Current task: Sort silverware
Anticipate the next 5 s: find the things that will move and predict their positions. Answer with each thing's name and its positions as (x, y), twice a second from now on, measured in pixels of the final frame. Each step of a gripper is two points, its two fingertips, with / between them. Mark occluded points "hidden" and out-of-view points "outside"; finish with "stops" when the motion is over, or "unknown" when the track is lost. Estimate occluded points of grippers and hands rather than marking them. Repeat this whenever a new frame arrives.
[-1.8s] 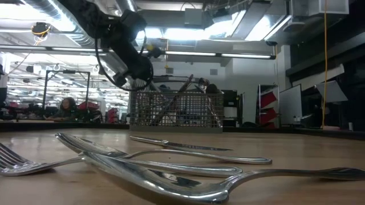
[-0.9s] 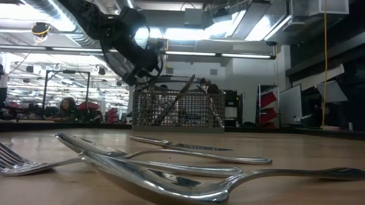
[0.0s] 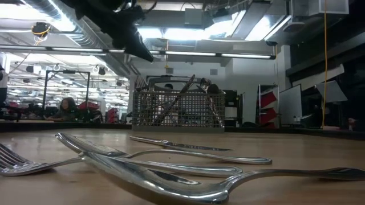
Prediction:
robot's left gripper: (153, 59)/(152, 60) (146, 66)/(145, 65) (137, 73)/(136, 71) stops
robot's right gripper: outside outside (297, 5)/(306, 12) outside outside outside outside outside outside outside outside

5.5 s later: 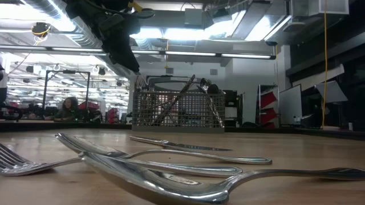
silver fork: hidden hidden hidden hidden hidden hidden hidden (349, 121) (242, 76) (186, 44) (162, 48)
robot's left gripper: (137, 72)/(137, 69) (137, 72)/(137, 69) (137, 72)/(137, 69) (137, 72)/(137, 69) (137, 72)/(137, 69) (137, 72)/(137, 69) (143, 67)/(143, 65) (140, 44)/(140, 41) (124, 37)/(124, 34) stops
robot's right gripper: outside outside outside outside outside outside outside (351, 126)/(350, 126) (227, 67)/(227, 67) (184, 36)/(185, 36) (161, 39)/(162, 40)

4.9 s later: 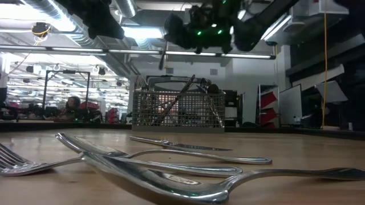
silver fork: (165, 44) (150, 62) (146, 73) (144, 96) (144, 102) stops
robot's left gripper: (123, 39)/(124, 35) (123, 40)/(124, 36) (123, 40)/(124, 37) (123, 40)/(124, 37) (114, 49)/(115, 45) (105, 55)/(106, 52) (105, 55)/(106, 52) (104, 55)/(106, 52) (133, 41)/(135, 33) (143, 60)/(146, 50) (155, 82)/(159, 72)
robot's right gripper: (166, 37)/(166, 37) (147, 55)/(147, 55) (145, 67)/(146, 67) (146, 73)/(150, 74) (143, 63)/(147, 64) (134, 51)/(138, 52) (176, 35)/(176, 39) outside outside outside outside

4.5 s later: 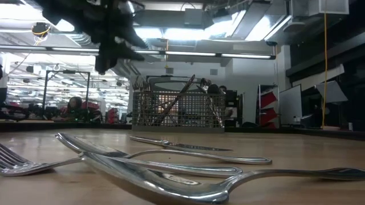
silver fork: hidden hidden hidden hidden hidden hidden (276, 81) (228, 71) (179, 62) (148, 62) (146, 76)
robot's left gripper: (143, 60)/(146, 50) (155, 82)/(159, 72) (159, 78)/(163, 68) (159, 79)/(162, 69) (160, 76)/(163, 66) (156, 16)/(155, 5) outside (104, 12)/(103, 4) (106, 21)/(106, 15) stops
robot's right gripper: outside outside outside outside outside outside (214, 57)/(214, 57) (150, 5)/(151, 5) (147, 26)/(147, 26) (149, 58)/(149, 58) (145, 73)/(146, 73)

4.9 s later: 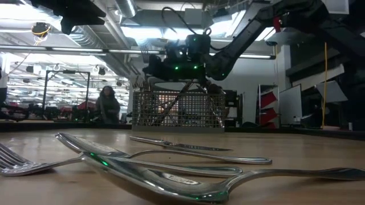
silver fork: (146, 73) (147, 91) (149, 102) stops
silver spoon: hidden hidden hidden hidden hidden hidden hidden hidden hidden (2, 129) (21, 125)
robot's left gripper: (105, 23)/(106, 18) (105, 23)/(106, 18) (102, 20)/(102, 11) (37, 26)/(35, 12) outside outside outside outside outside outside (33, 123)/(33, 123)
robot's right gripper: (144, 69)/(144, 69) (146, 78)/(148, 79) (145, 79)/(150, 80) (151, 68)/(156, 70) (149, 56)/(154, 59) (141, 45)/(145, 48) (135, 37)/(139, 41) (136, 31)/(140, 36) (137, 26)/(142, 31) (145, 15)/(148, 20) (180, 9)/(183, 14)

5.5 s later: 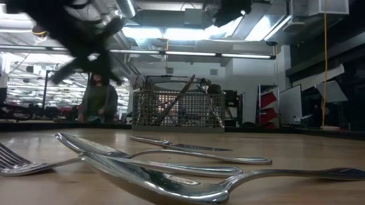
silver spoon: (106, 81) (161, 46) (192, 52) (209, 79) (213, 97) (213, 93) (214, 94) (217, 100) stops
robot's left gripper: (121, 83)/(121, 83) (162, 43)/(162, 43) (192, 45)/(192, 45) (214, 71)/(214, 71) (217, 77)/(220, 77) (220, 65)/(224, 65) (222, 55)/(226, 54) (215, 49)/(219, 48) (176, 48)/(177, 44) (167, 44)/(162, 37) (176, 95)/(167, 93)
robot's right gripper: (214, 26)/(217, 27) (237, 44)/(238, 44) (238, 50)/(241, 50) (237, 52)/(240, 51) (234, 50)/(238, 50) (234, 50)/(238, 50) (234, 50)/(237, 50) (234, 51)/(237, 50) (229, 48)/(232, 50) (227, 43)/(229, 47) (235, 44)/(237, 48)

